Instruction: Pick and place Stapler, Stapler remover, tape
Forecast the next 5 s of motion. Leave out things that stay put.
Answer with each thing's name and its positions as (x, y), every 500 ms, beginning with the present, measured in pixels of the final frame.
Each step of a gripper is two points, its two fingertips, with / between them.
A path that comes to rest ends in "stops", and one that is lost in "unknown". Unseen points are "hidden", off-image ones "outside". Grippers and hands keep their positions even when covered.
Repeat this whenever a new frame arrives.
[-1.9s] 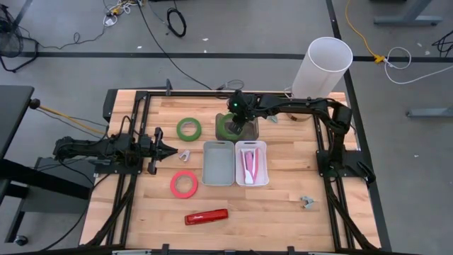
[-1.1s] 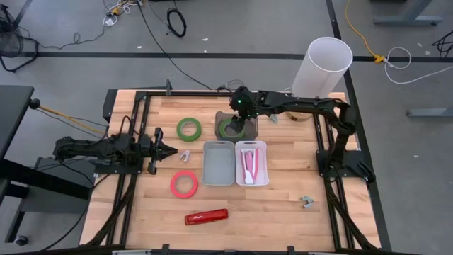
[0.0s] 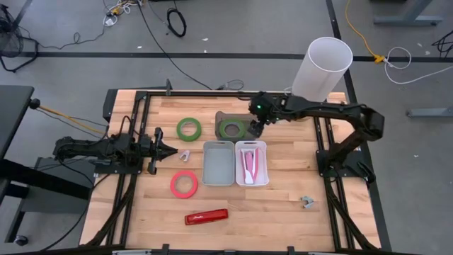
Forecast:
robot's right gripper: (250, 125)/(257, 116) (263, 128)/(270, 120) (269, 132)/(277, 125) (270, 129)/(278, 123) (271, 131)/(280, 125) (271, 130)/(280, 125) (265, 130)/(274, 125) (268, 127)/(277, 123) (269, 125)/(278, 121) (269, 121)/(278, 118) (270, 121)/(279, 118)

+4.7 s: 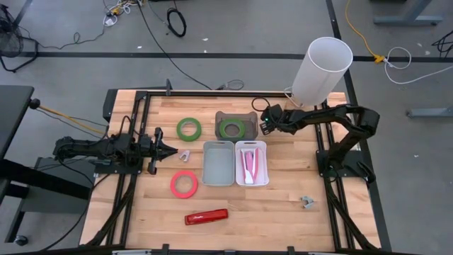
teal staple remover: hidden hidden hidden hidden hidden hidden hidden (260, 118) (252, 122) (241, 122) (225, 133)
robot's right gripper: (270, 123)/(279, 119) (270, 120)/(280, 117) (271, 121)/(278, 118) (272, 120)/(277, 118) (272, 120)/(276, 119) (272, 118)/(276, 117) (272, 114)/(276, 112) (264, 121)/(267, 117) (252, 127)/(253, 123) (245, 127)/(245, 122) (227, 138)/(227, 133)

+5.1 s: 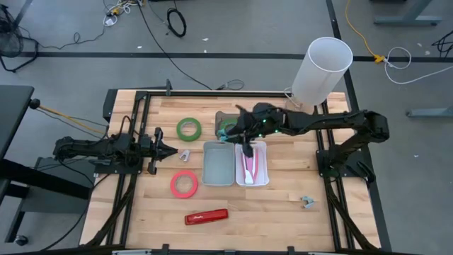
teal staple remover: (223, 135) (220, 155) (219, 159) (219, 160) (219, 162) (219, 163) stops
robot's right gripper: (226, 141)/(226, 136) (223, 160)/(223, 155) (222, 164)/(222, 159) (221, 161)/(221, 156) (222, 166)/(222, 161) (222, 166)/(222, 162) (222, 166)/(222, 162) (223, 169)/(223, 159) (223, 169)/(223, 159) (226, 166)/(226, 156) (241, 183)/(238, 171)

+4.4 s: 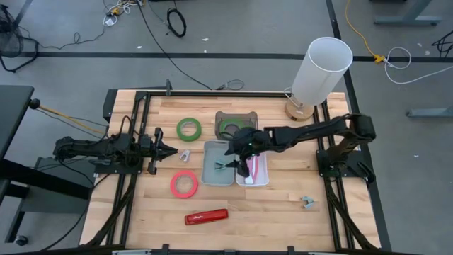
gray-blue staple remover: (307, 202) (307, 202) (307, 202) (307, 202) (307, 202) (307, 202) (307, 202) (307, 202) (306, 203) (299, 206) (275, 199)
robot's right gripper: (226, 167)/(225, 156) (239, 180)/(236, 168) (261, 199)/(257, 188) (285, 193)/(282, 182) (307, 193)/(303, 182) (312, 198)/(307, 188) (309, 200)/(305, 192) (307, 199)/(305, 194) (305, 198)/(304, 197) (300, 202)/(300, 202) (275, 196)/(275, 196)

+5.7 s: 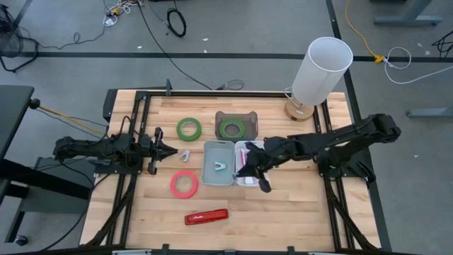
gray-blue staple remover: (235, 178) (220, 173) (218, 173) (218, 169) (221, 167) (218, 162) (217, 157) (218, 154) (218, 151) (220, 151) (222, 154)
robot's right gripper: (238, 177)/(238, 176) (224, 170)/(224, 170) (221, 171)/(221, 171) (222, 168)/(222, 168) (226, 166)/(226, 166) (220, 157)/(220, 157) (222, 160)/(222, 160) (223, 156)/(223, 156) (224, 150)/(224, 150) (222, 148)/(222, 148) (225, 153)/(225, 153)

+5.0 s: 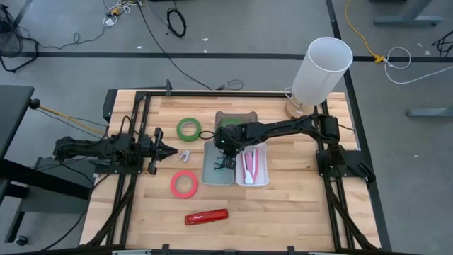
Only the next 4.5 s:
robot's right gripper: (225, 153)/(225, 153) (225, 154)/(226, 152) (223, 154)/(225, 147) (211, 147)/(213, 138) (211, 144)/(213, 135) (220, 144)/(221, 137) (239, 151)/(240, 145) (254, 155)/(254, 154) (263, 157)/(263, 157) (271, 158)/(271, 158)

